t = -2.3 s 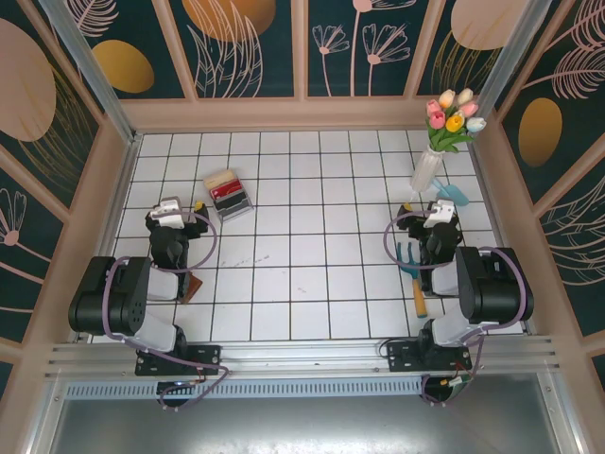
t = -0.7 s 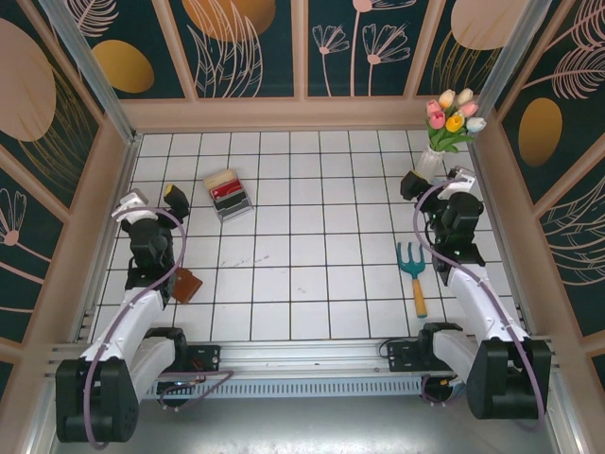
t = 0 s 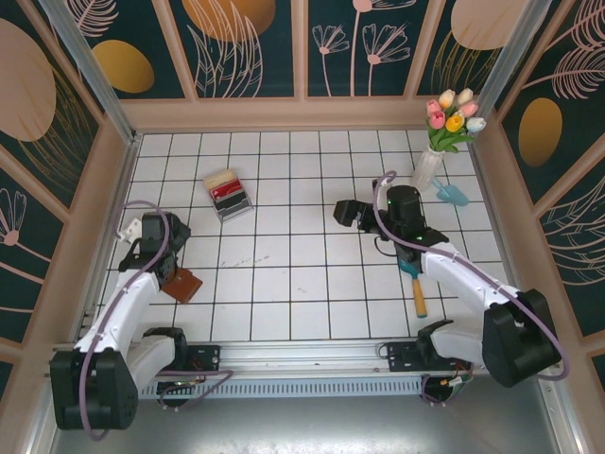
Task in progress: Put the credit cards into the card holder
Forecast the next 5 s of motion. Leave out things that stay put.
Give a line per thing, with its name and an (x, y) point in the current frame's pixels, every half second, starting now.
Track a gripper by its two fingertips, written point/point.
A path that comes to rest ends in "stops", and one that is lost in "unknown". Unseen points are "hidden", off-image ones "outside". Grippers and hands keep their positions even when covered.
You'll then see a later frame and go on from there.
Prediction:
brown leather card holder: (181, 285) (196, 278) (236, 268) (286, 269) (287, 269) (290, 266) (293, 263) stops
robot's left gripper: (154, 257)/(174, 229) (172, 273)/(192, 247) (231, 252)/(252, 233) (267, 243)/(289, 228) (266, 269)/(279, 259) (277, 267)/(286, 259) (284, 259)/(286, 257) stops
robot's right gripper: (337, 207)/(362, 212) (321, 217)/(347, 221) (315, 223)/(339, 226) (323, 236)/(332, 239) (302, 253)/(305, 253) (303, 264)/(304, 265) (304, 260)/(307, 260) (294, 256)/(304, 256) (306, 255)/(307, 255) (311, 244)/(327, 245) (309, 255)/(312, 255)

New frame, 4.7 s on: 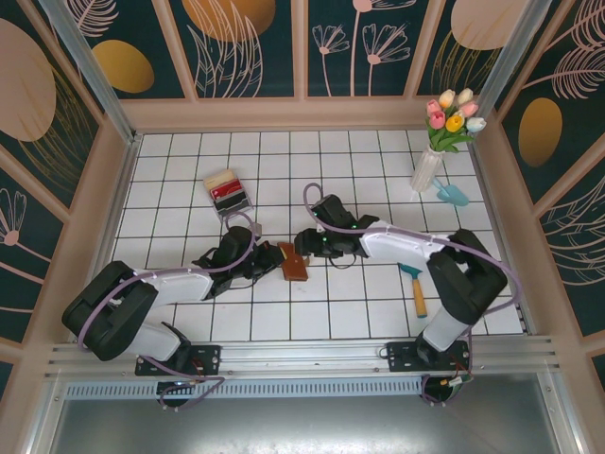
clear tray of cards: (228, 195) (228, 195) (228, 195) (228, 195) (228, 195) (228, 195) (228, 195) (240, 194) (279, 208) (309, 222) (314, 224)
black credit card: (232, 202) (232, 202) (232, 202) (232, 202) hidden (232, 202) (232, 202) (241, 202) (274, 214) (301, 229) (305, 232)
black credit card: (231, 201) (231, 201) (231, 201) (231, 201) hidden (231, 201) (231, 201) (240, 201) (275, 213) (302, 228) (306, 231)
robot's left gripper: (283, 257)/(285, 256) (275, 262)/(286, 255) (278, 256)/(296, 248) (275, 261)/(280, 259) (266, 234)/(290, 228) (181, 194)/(204, 174) (196, 190)/(214, 169) (215, 186)/(231, 167) (270, 187)/(289, 173) (312, 199)/(332, 187) (280, 209)/(300, 194)
robot's right gripper: (299, 248)/(316, 249) (312, 253)/(312, 253) (302, 244)/(303, 244) (317, 251)/(318, 251) (328, 229)/(346, 235) (316, 214)/(336, 219) (311, 216)/(331, 221) (309, 215)/(330, 221) (323, 216)/(344, 224) (344, 224)/(362, 233) (329, 206)/(349, 211)

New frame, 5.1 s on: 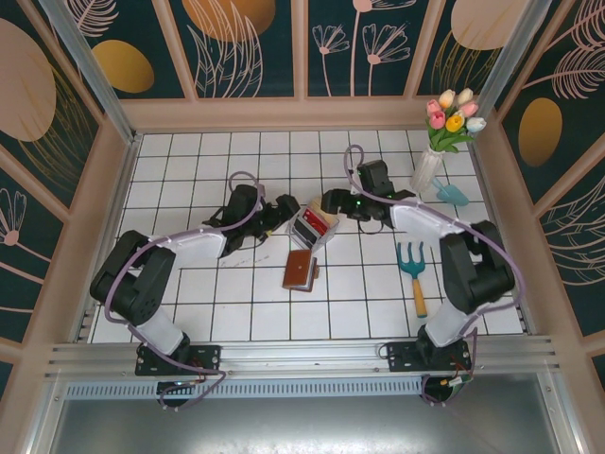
clear tray of cards: (314, 224) (330, 224) (337, 222) (337, 222) (337, 222) (338, 222) (340, 221) (343, 220) (344, 219) stops
black credit card: (305, 232) (320, 229) (327, 227) hidden hidden hidden hidden hidden hidden hidden (338, 193)
black credit card: (306, 231) (320, 228) (328, 226) hidden hidden hidden hidden hidden hidden hidden (338, 193)
robot's left gripper: (278, 223)/(297, 206) (302, 222)/(317, 207) (309, 221)/(325, 206) (276, 221)/(295, 205) (269, 226)/(289, 209) (269, 227)/(289, 209) (270, 229)/(290, 212) (271, 230)/(291, 213) (272, 229)/(292, 212) (273, 229)/(294, 212) (298, 210)/(313, 199)
robot's right gripper: (324, 205)/(345, 209) (328, 207)/(344, 214) (359, 200)/(377, 206) (322, 215)/(337, 211) (323, 222)/(337, 217) (327, 224)/(340, 217) (332, 220)/(340, 216) (334, 219)/(339, 216) (336, 216)/(338, 214) (333, 210)/(334, 210) (350, 187)/(351, 187)

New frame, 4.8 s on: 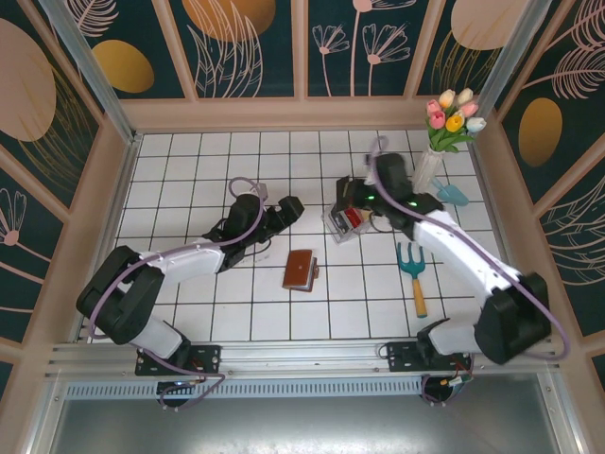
black credit card: (342, 192) (331, 193) (328, 194) (330, 193) (329, 194) (330, 194) (330, 194) (303, 200) (294, 203) (297, 204) (301, 205)
black credit card: (342, 192) (331, 193) (328, 194) (330, 193) (332, 194) (334, 195) (337, 195) (335, 197) (336, 203) (337, 212) (338, 220)
robot's left gripper: (283, 218)/(301, 205) (318, 196)/(324, 190) (320, 194)/(321, 192) (322, 191)/(322, 191) (324, 194)/(324, 192) (324, 194)/(324, 192) (325, 194)/(325, 192) (298, 199)/(299, 199) (282, 209)/(283, 209) (286, 210)/(286, 209) (295, 206)/(295, 205)
robot's right gripper: (347, 191)/(348, 191) (337, 188)/(338, 188) (338, 191)/(339, 191) (336, 191)/(339, 195) (336, 192)/(337, 194) (338, 192)/(339, 194) (342, 190)/(343, 192) (360, 191)/(361, 192) (343, 208)/(343, 208) (338, 212)/(340, 211) (330, 196)/(345, 195)

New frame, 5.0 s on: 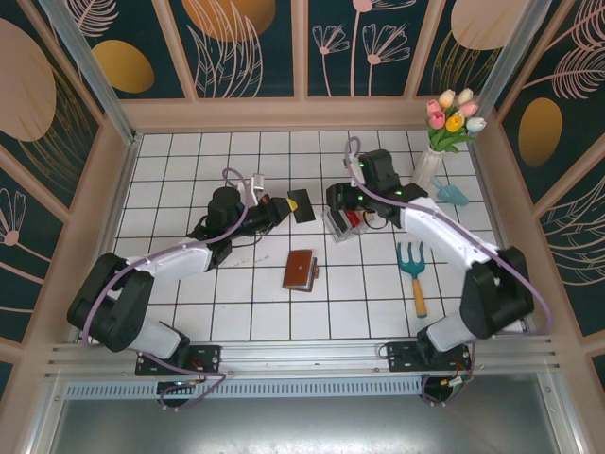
brown leather card holder: (300, 270) (300, 270) (300, 270) (300, 270) (300, 270) (300, 270) (297, 270) (309, 269) (316, 266) stops
black credit card: (301, 205) (309, 203) (311, 204) (330, 222) (341, 233) (341, 233) (340, 233) (336, 234) (324, 247) (337, 255) (340, 260)
robot's left gripper: (295, 206)/(295, 205) (303, 203)/(303, 203) (303, 207)/(305, 202) (288, 244)/(316, 243) (277, 261)/(307, 267) (281, 263)/(312, 270) (287, 264)/(309, 270) (298, 254)/(299, 254) (299, 255)/(299, 254) (298, 261)/(298, 261) (297, 260)/(298, 260)
robot's right gripper: (330, 196)/(345, 195) (317, 197)/(324, 200) (319, 200)/(319, 200) (341, 220)/(342, 220) (348, 229)/(348, 229) (348, 229)/(348, 229) (347, 229)/(348, 229) (345, 230)/(346, 230) (329, 242)/(330, 242) (343, 250)/(344, 250) (346, 253)/(347, 253)

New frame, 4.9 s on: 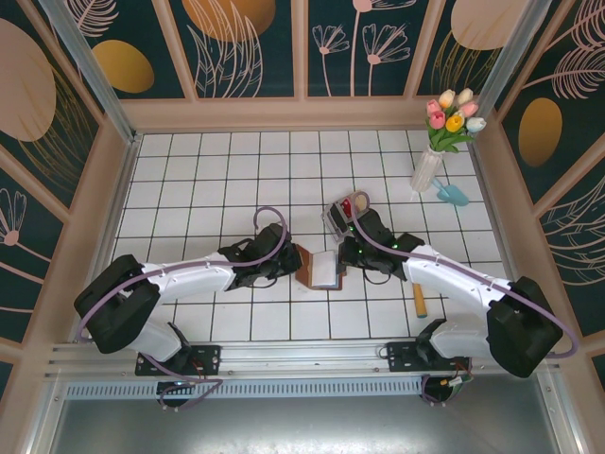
black credit card: (340, 259) (338, 263) (332, 255) (313, 260) (312, 263) (315, 262) (322, 264) (321, 267) (313, 269) (308, 270) (305, 270)
robot's left gripper: (297, 260)/(298, 260) (295, 263)/(296, 263) (294, 265)/(295, 264) (297, 266)/(297, 265) (284, 272)/(298, 265) (286, 270)/(298, 264) stops
robot's right gripper: (347, 253)/(347, 253) (345, 258)/(346, 258) (336, 251)/(336, 252) (318, 255)/(318, 255) (318, 260)/(319, 260) (319, 258)/(319, 258) (331, 259)/(331, 259) (327, 264)/(328, 264) (322, 266)/(322, 266) (311, 266)/(314, 266) (316, 268)/(319, 269)

